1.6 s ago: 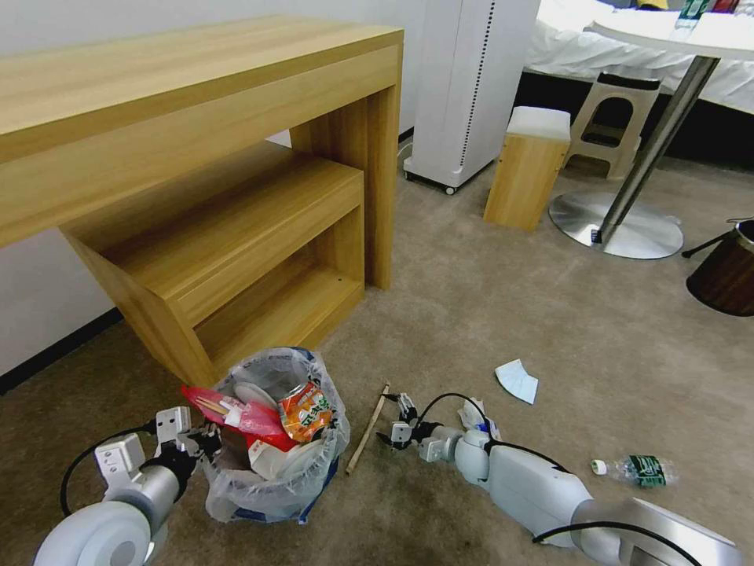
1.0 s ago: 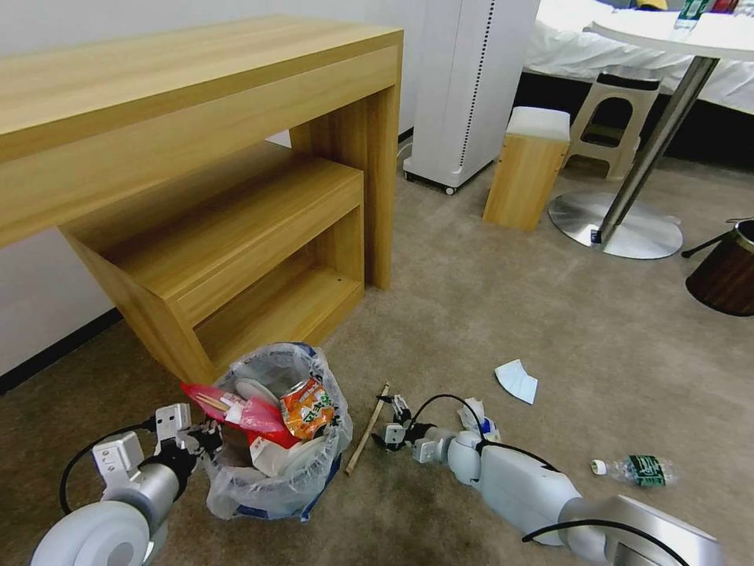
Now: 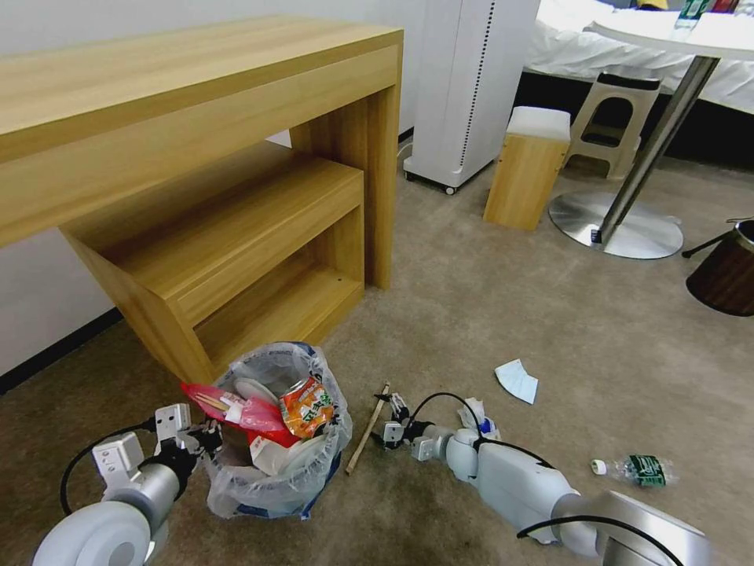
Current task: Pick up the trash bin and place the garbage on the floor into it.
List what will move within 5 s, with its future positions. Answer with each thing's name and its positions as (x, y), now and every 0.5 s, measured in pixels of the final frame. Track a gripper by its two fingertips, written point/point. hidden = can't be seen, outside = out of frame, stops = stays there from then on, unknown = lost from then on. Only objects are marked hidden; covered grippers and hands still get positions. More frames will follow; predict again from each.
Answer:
robot's right gripper: (377, 396)/(372, 433) (379, 391)/(373, 427) (379, 392)/(374, 429) (378, 393)/(373, 429) (377, 394)/(373, 424) (374, 404)/(373, 416) (372, 399)/(370, 413) (366, 393)/(362, 420) (360, 403)/(358, 430) (355, 414)/(354, 442) (350, 427)/(350, 456)

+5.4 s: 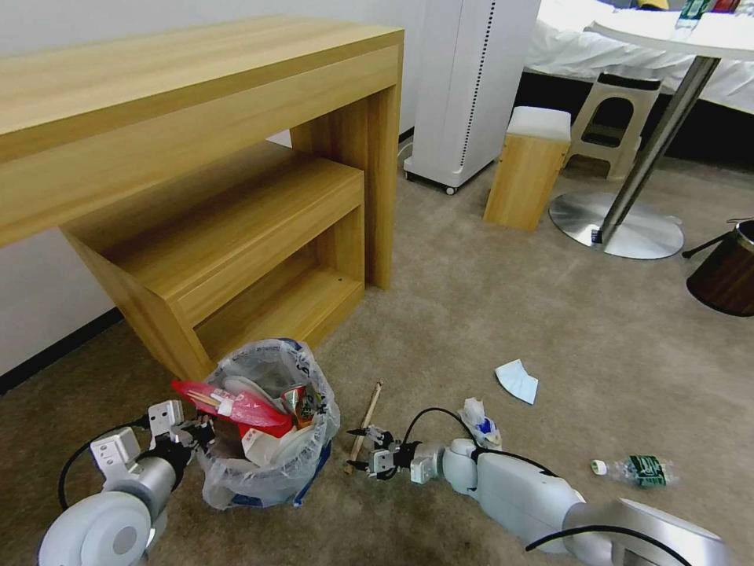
robot's right gripper: (350, 434)/(350, 463) (366, 430)/(367, 460) (374, 435)/(375, 463) (370, 430)/(371, 456) (362, 428)/(363, 454) (359, 431)/(360, 455) (359, 436)/(359, 449) (359, 440)/(359, 442) (358, 435)/(358, 439) (360, 430)/(360, 435) (373, 414)/(368, 424)

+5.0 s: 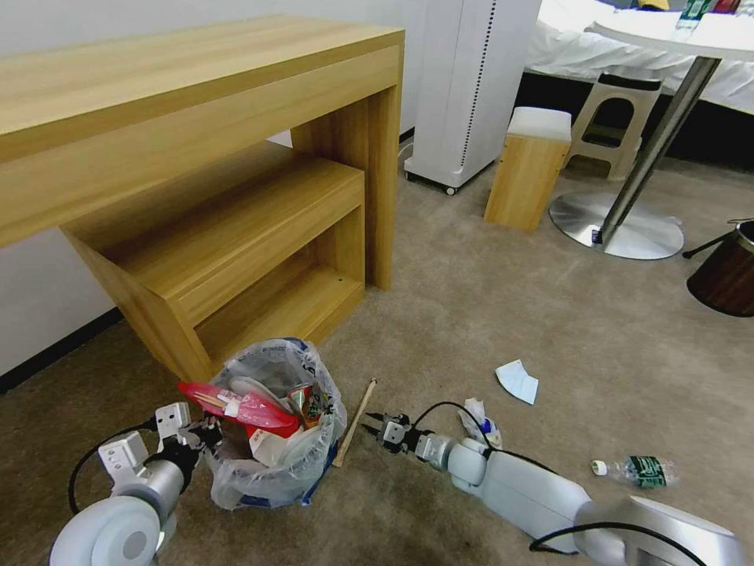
wooden stick: (355, 422) (355, 422) (355, 422) (355, 422) (355, 422) (355, 422) (355, 422) (355, 423) (355, 423) (372, 420) (391, 410)
robot's right gripper: (373, 414)/(368, 424) (369, 426)/(360, 433) (363, 431)/(346, 439) (361, 432)/(338, 440) (365, 435)/(342, 438) (363, 438)/(344, 441) (360, 437)/(342, 440) (359, 435)/(341, 438) (354, 436)/(349, 436) (361, 444)/(361, 444) (396, 433)/(396, 433)

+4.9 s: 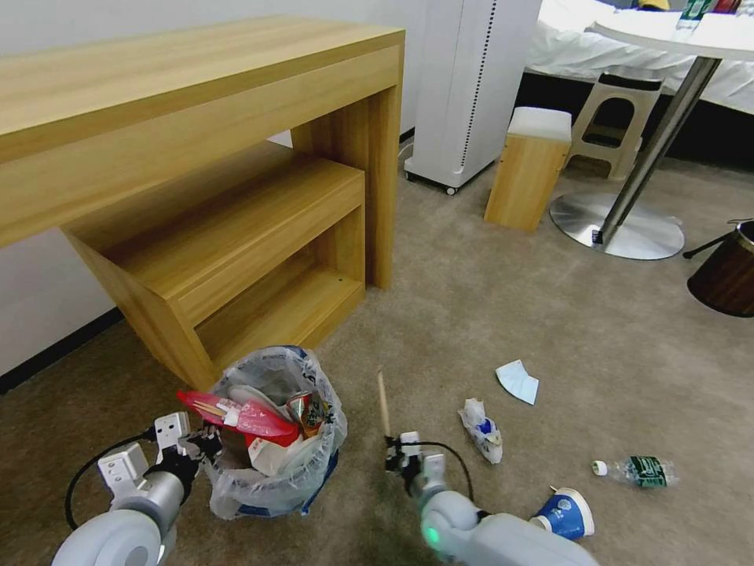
wooden stick: (386, 417) (410, 382) (367, 358) (323, 335) (285, 323) (274, 353) (277, 370) (269, 376) (266, 382) (261, 385) (254, 385)
robot's left gripper: (223, 418)/(223, 418) (223, 421)/(223, 420) (225, 420)/(225, 420) (228, 416)/(229, 415) (234, 409)/(234, 408) (233, 405)/(234, 405) (233, 402)/(233, 402) (230, 404)/(230, 404) (227, 410)/(227, 410) (217, 411)/(217, 411) (211, 413)/(211, 413)
robot's right gripper: (385, 438)/(385, 438) (410, 393)/(410, 393) (380, 342)/(379, 342) (328, 319)/(328, 319) (306, 357)/(306, 357) (294, 375)/(294, 375) (316, 382)/(306, 399) (330, 344)/(300, 384) (383, 293)/(339, 315) (469, 313)/(425, 320) (509, 384)/(463, 383)

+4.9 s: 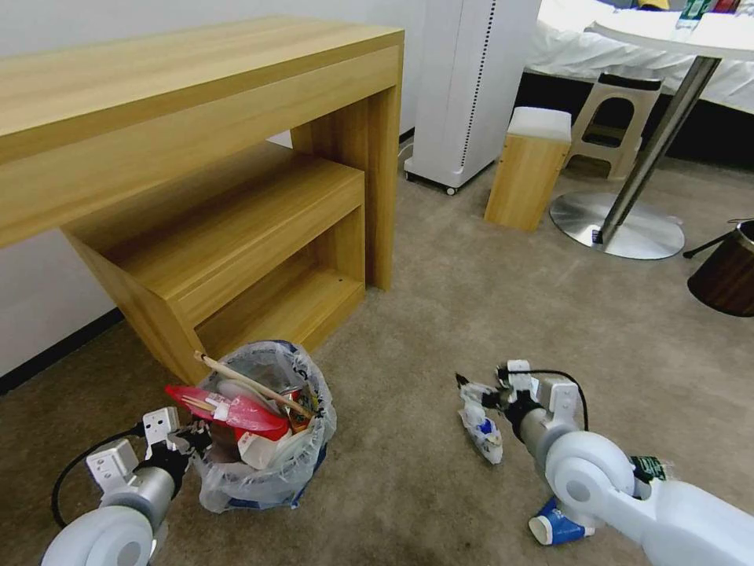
blue trash bin with plastic liner: (265, 427) (265, 428) (270, 427) (269, 426) (272, 426) (271, 426) (268, 428) (268, 429) (273, 427) (278, 426) (285, 423)
wooden stick: (254, 384) (254, 387) (259, 386) (257, 384) (260, 384) (259, 385) (255, 387) (256, 388) (262, 387) (266, 384) (272, 382)
crumpled white and blue plastic wrapper: (481, 430) (481, 430) (481, 430) (481, 430) (483, 426) (480, 419) (463, 387) (418, 333) (345, 296) (342, 350) (305, 369)
robot's left gripper: (213, 412)/(213, 412) (213, 413)/(213, 413) (217, 412)/(217, 412) (215, 412)/(215, 412) (218, 412)/(218, 411) (219, 411)/(219, 411) (212, 414)/(212, 414) (212, 415)/(212, 415) (220, 413)/(220, 413) (225, 411)/(225, 411) (231, 408)/(232, 408)
robot's right gripper: (499, 370)/(453, 370) (551, 432)/(503, 432) (539, 440)/(495, 445) (523, 439)/(481, 446) (526, 436)/(498, 441) (510, 434)/(505, 436) (495, 422)/(495, 422) (462, 320)/(461, 320) (393, 286)/(392, 286) (386, 323)/(386, 323) (346, 337)/(346, 337)

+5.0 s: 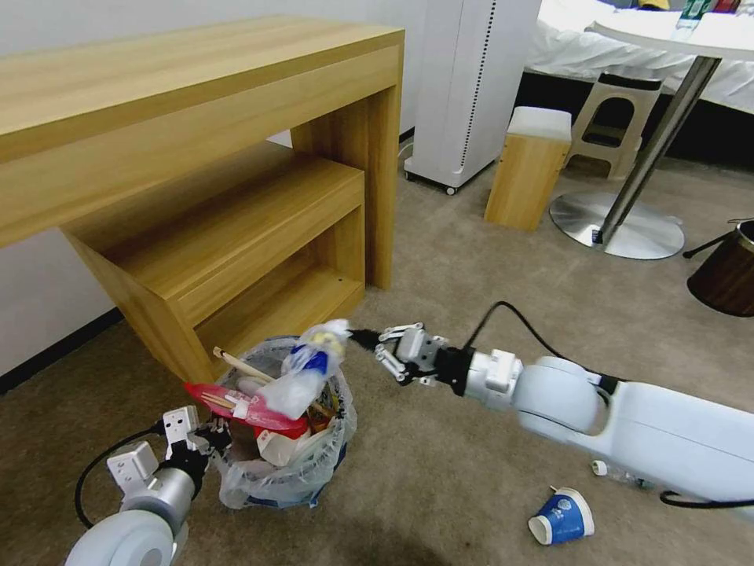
blue trash bin with plastic liner: (285, 423) (284, 420) (285, 422) (286, 424) (286, 426) (275, 434) (270, 433) (266, 434) stops
wooden stick: (272, 382) (269, 377) (270, 379) (272, 381) (273, 383) (262, 393) (256, 392) (253, 393) stops
crumpled white and blue plastic wrapper: (305, 369) (297, 416) (295, 418) (294, 420) (292, 422) (279, 430) (275, 429) (272, 429) stops
robot's left gripper: (231, 408)/(232, 408) (229, 404)/(230, 404) (234, 404)/(234, 404) (234, 403)/(234, 403) (233, 410)/(233, 410) (221, 419)/(221, 419) (216, 420)/(216, 419) (214, 421)/(214, 421) stops
robot's right gripper: (346, 337)/(346, 337) (331, 376)/(331, 376) (335, 380)/(335, 381) (334, 373)/(330, 390) (347, 317)/(324, 361) (419, 328)/(377, 354) (454, 365)/(407, 374) (477, 422)/(430, 412) (507, 429)/(461, 402) (529, 444)/(483, 414) (560, 468)/(515, 433)

